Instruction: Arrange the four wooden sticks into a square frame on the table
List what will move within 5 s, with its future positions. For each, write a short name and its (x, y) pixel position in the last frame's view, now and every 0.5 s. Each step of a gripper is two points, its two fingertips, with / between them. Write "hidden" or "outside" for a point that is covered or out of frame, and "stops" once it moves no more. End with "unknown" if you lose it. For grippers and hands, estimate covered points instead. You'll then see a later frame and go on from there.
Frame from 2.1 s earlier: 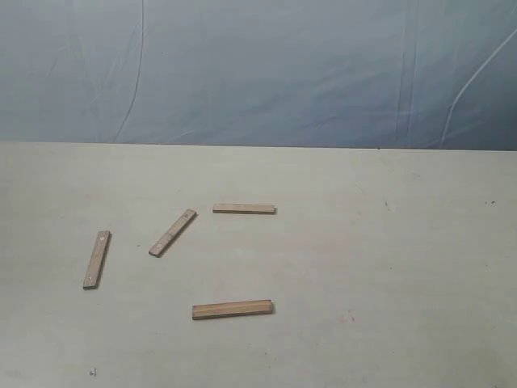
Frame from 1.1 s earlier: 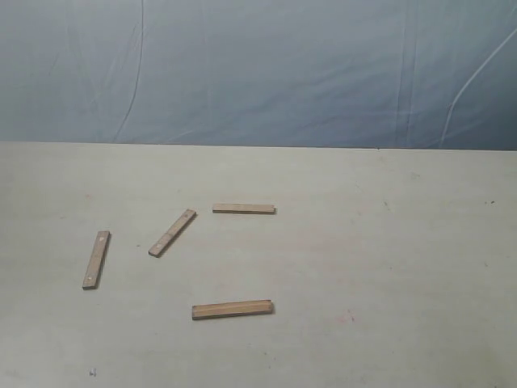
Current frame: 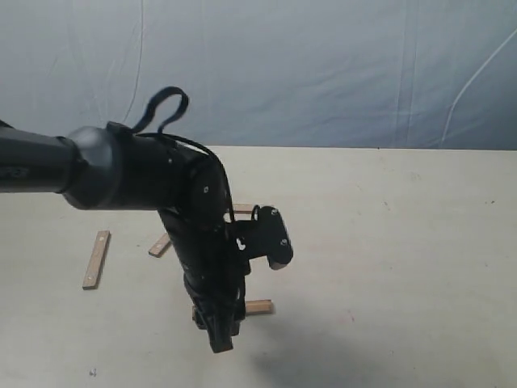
plain darker wooden stick: (232, 310) (232, 310) (223, 288) (188, 258) (161, 267) (152, 259) (171, 255) (174, 259) stops
wooden stick with two dots: (173, 233) (173, 233) (173, 233) (173, 233) (170, 228) (182, 221) (210, 228) (212, 235) stops
robot's left gripper: (230, 299)/(235, 339) (226, 292)/(237, 326) (229, 301)/(238, 314) (179, 242)/(195, 241) (153, 275)/(169, 272) (145, 255)/(159, 259) (170, 259)/(182, 265) (169, 225)/(182, 229) (80, 153)/(80, 153) outside outside

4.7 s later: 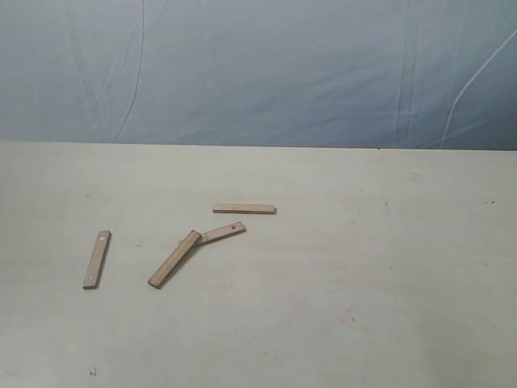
plain light wooden stick: (244, 209) (244, 209) (244, 209) (244, 209) (244, 209) (244, 209) (246, 205) (200, 194) (217, 231) (224, 246) (224, 252)
robot's right gripper: outside outside (371, 70)/(371, 70) (267, 156)/(279, 147) (246, 217)/(263, 195) (248, 221)/(263, 201) (252, 218)/(258, 211) (226, 180)/(240, 177) (209, 244)/(225, 244) (218, 260)/(233, 263) (215, 262)/(229, 266)

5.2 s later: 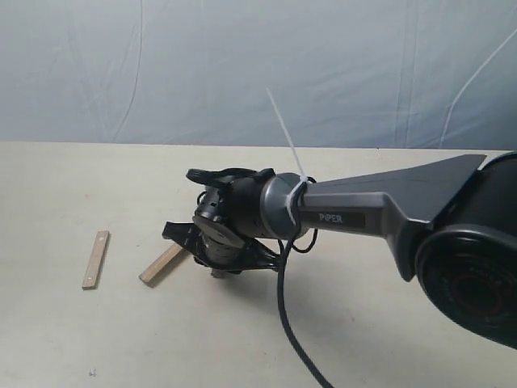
plain darker wooden stick: (168, 259) (174, 262) (187, 260) (214, 245) (238, 233) stops
plain light wooden stick: (222, 252) (229, 250) (241, 245) (265, 232) (286, 221) stops
wooden stick with two dots: (96, 259) (96, 259) (96, 259) (96, 259) (96, 259) (96, 259) (96, 259) (96, 259) (96, 259) (108, 240) (225, 284)
robot's left gripper: outside outside outside outside outside outside (109, 219)/(110, 219) (69, 233)/(102, 240) (80, 252)/(114, 258) (108, 233)/(120, 239) (242, 280)/(236, 296)
robot's right gripper: (213, 261)/(227, 266) (213, 232)/(250, 230) (223, 249)/(246, 244) (265, 226)/(278, 226) (279, 224)/(292, 225) (303, 170)/(306, 170) (350, 240)/(350, 240) (360, 273)/(360, 272) (359, 274)/(359, 274) (355, 271)/(355, 271) (354, 270)/(354, 270)

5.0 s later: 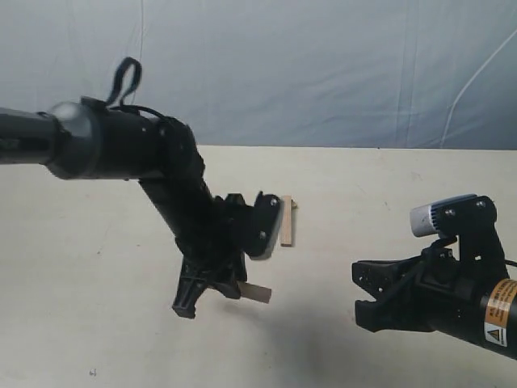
plain darker wooden stick: (238, 233) (238, 233) (238, 233) (238, 233) (238, 233) (238, 233) (234, 245) (227, 266) (224, 274) (221, 274) (212, 275)
wooden stick with two dots: (267, 213) (267, 213) (267, 213) (267, 213) (267, 213) (267, 213) (265, 224) (262, 242) (259, 250) (257, 252) (252, 255)
plain light wooden stick: (286, 221) (286, 221) (286, 221) (286, 221) (286, 221) (286, 221) (286, 233) (287, 252) (286, 262) (283, 265) (275, 268)
wooden stick with two dots: (233, 287) (235, 302) (235, 301) (235, 301) (235, 301) (235, 301) (235, 301) (235, 301) (235, 301) (233, 300) (222, 299)
robot's left gripper: (247, 284)/(240, 300) (250, 302)/(243, 317) (258, 283)/(240, 321) (177, 197)/(177, 198) (40, 173)/(40, 173) outside outside outside outside stops
robot's right gripper: (354, 270)/(354, 270) (354, 270)/(354, 270) (354, 270)/(354, 270) (364, 199)/(364, 199) (296, 217)/(326, 210) (272, 214)/(299, 209) (268, 224)/(293, 220) (279, 232)/(294, 231) (267, 261)/(283, 261) (276, 266)/(292, 265) (259, 261)/(274, 263)

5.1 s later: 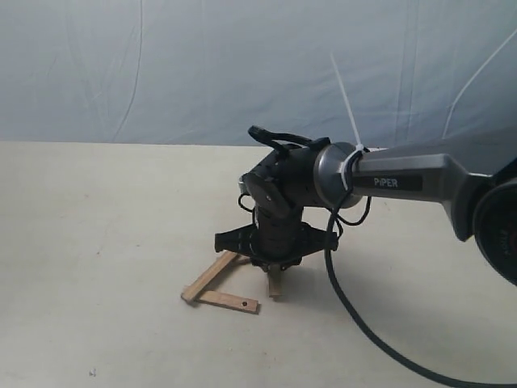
plain darker wooden stick: (211, 276) (207, 280) (206, 286) (207, 292) (210, 294) (215, 292) (217, 295) (217, 302) (214, 310) (216, 287) (222, 291)
wooden stick with two dots: (251, 255) (248, 257) (247, 260) (245, 264) (244, 265) (244, 264) (242, 265) (240, 269) (235, 271) (234, 253) (240, 257)
plain light wooden stick: (274, 268) (275, 266) (275, 271) (271, 273) (271, 272) (272, 270) (270, 271) (264, 274) (257, 280) (257, 260) (262, 261)
wooden stick with two dots: (220, 299) (218, 302) (217, 308) (223, 315) (229, 316) (234, 313) (237, 315) (240, 321) (239, 328) (241, 308) (247, 311)
robot's left gripper: outside (25, 289)/(26, 289) (142, 293)/(142, 293) (172, 302)/(172, 302) (197, 321)/(197, 321) (182, 304)/(183, 304) (201, 333)/(201, 333) (211, 311)/(212, 311) (205, 303)/(205, 303) (181, 291)/(181, 291) (182, 291)/(183, 291)
robot's right gripper: (264, 268)/(279, 268) (264, 266)/(279, 262) (263, 273)/(278, 269) (259, 276)/(274, 272) (249, 275)/(264, 272) (248, 275)/(263, 273) (260, 269)/(275, 267) (252, 272)/(267, 271) (244, 282)/(259, 281) (246, 255)/(261, 255) (245, 255)/(275, 252)

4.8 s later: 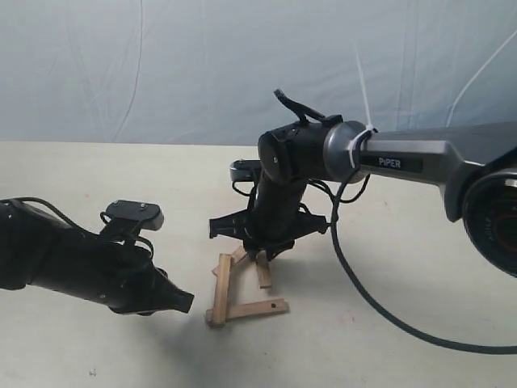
plain darker wooden stick: (222, 289) (221, 293) (221, 293) (221, 293) (221, 293) (223, 290) (226, 284) (243, 285) stops
wooden stick with two dots: (238, 255) (242, 259) (242, 259) (242, 259) (242, 259) (246, 257) (251, 254) (258, 251) stops
plain light wooden stick: (261, 260) (263, 262) (263, 262) (263, 262) (263, 262) (266, 261) (271, 259) (275, 253) stops
wooden stick with two dots: (247, 310) (247, 313) (247, 313) (247, 313) (247, 313) (247, 310) (247, 306) (262, 291) stops
robot's left gripper: (181, 302)/(182, 302) (202, 222)/(202, 223) (235, 207)/(236, 207) (242, 233)/(243, 233) (248, 230)/(248, 230) (257, 248)/(257, 248) (253, 251)/(253, 251) (253, 253)/(253, 253) (201, 188)/(201, 188) (106, 166)/(106, 166) outside
robot's right gripper: (247, 259)/(265, 258) (289, 227)/(291, 226) (292, 322)/(292, 322) (275, 326)/(276, 326) (276, 329)/(277, 328) (273, 323)/(273, 322) (273, 320)/(273, 320) (277, 293)/(277, 293) (311, 251)/(311, 251) (441, 205)/(441, 205) outside

